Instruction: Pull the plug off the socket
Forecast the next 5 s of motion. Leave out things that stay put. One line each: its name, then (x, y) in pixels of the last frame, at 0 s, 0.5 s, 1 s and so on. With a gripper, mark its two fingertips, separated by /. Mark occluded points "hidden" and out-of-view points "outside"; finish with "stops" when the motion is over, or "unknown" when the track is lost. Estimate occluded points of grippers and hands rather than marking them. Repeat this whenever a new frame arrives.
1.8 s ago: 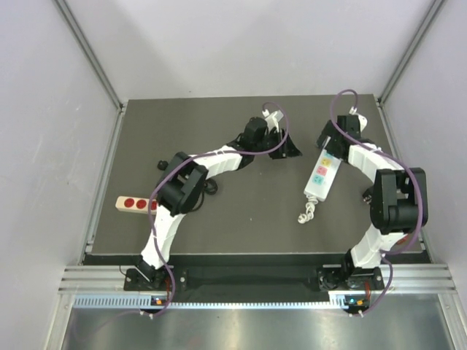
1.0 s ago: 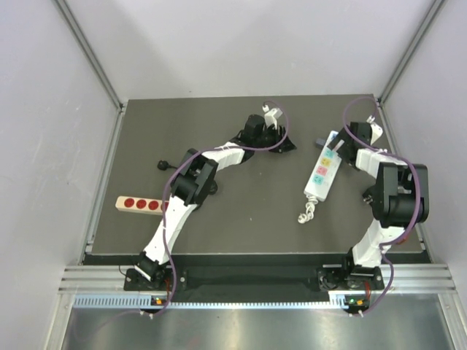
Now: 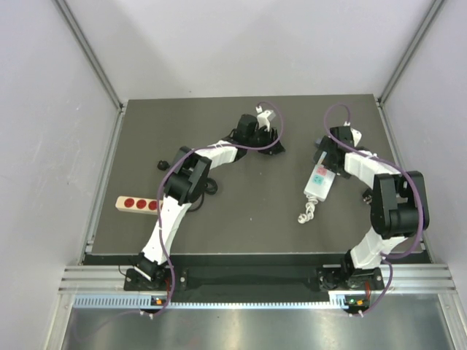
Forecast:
white power strip with colorful sockets: (325, 165) (325, 165) (325, 165) (325, 164) (316, 165) (313, 163) stops
small blue-gray plug: (321, 142) (321, 142) hidden (320, 141) (305, 141) (300, 140) (300, 139) (299, 138) (298, 137) (298, 138) (294, 138)
robot's left gripper: (278, 148)/(284, 150) (278, 146)/(284, 148) (279, 145)/(285, 146) (281, 140)/(286, 140) (286, 140)/(291, 137) (292, 141)/(297, 137) (294, 142)/(299, 139) (297, 144)/(301, 141) (298, 142)/(301, 141) (297, 143)/(300, 142) (294, 143)/(297, 142)
robot's right gripper: (317, 163)/(339, 173) (316, 166)/(338, 175) (317, 167)/(334, 174) (316, 166)/(334, 173) (306, 167)/(323, 172) (303, 166)/(320, 171) stops

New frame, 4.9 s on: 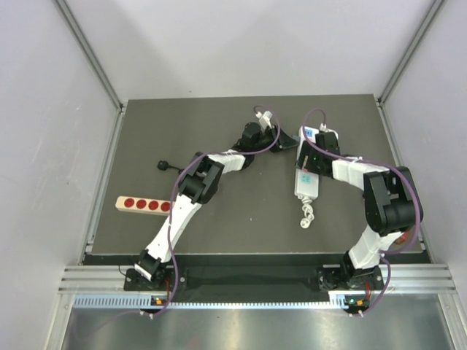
white power strip with colorful sockets: (309, 163) (317, 160) stops
small blue-gray plug: (295, 139) (288, 136) (281, 137) (276, 164) (279, 205) (274, 224) hidden (267, 227) stops
robot's left gripper: (294, 143)/(297, 142) (288, 140)/(290, 139) (279, 143)/(283, 142) (274, 169)/(279, 169) (277, 210)/(282, 211) (272, 229)/(277, 230) (266, 229)/(272, 230) (254, 224)/(268, 226) (227, 210)/(243, 212) (218, 222)/(234, 223) (223, 224)/(237, 226)
robot's right gripper: (300, 165)/(317, 170) (307, 162)/(325, 169) (307, 162)/(325, 168) (306, 163)/(324, 169) (303, 162)/(325, 169) (303, 162)/(325, 169) (303, 162)/(325, 168) (303, 162)/(325, 168) (304, 163)/(326, 169) (307, 153)/(331, 157) (289, 165)/(316, 166)

